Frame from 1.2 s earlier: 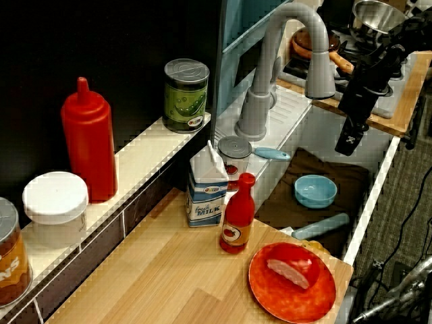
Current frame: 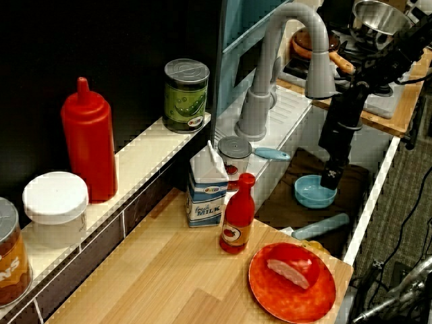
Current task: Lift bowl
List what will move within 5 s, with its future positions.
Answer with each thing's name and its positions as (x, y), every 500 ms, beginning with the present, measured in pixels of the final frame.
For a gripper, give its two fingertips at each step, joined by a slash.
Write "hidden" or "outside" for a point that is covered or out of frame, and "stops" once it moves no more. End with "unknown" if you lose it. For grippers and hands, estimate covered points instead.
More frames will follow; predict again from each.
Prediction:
light blue bowl: (315, 192) (317, 191) (318, 191) (316, 196) (316, 200) (320, 201) (332, 189) (345, 175) (359, 155) (374, 127) (389, 100)
black robot gripper: (328, 188)/(331, 173) (326, 201)/(328, 186) (323, 213)/(325, 198) (317, 217)/(318, 204) (315, 219)/(317, 209) (321, 221)/(322, 210) (332, 210)/(333, 199) (345, 195)/(345, 185) (358, 175)/(358, 166) (371, 147)/(372, 138) (383, 118)/(385, 110)

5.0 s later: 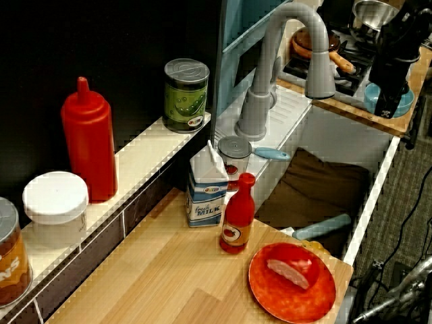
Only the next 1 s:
light blue bowl: (389, 100) (407, 81) (424, 62)

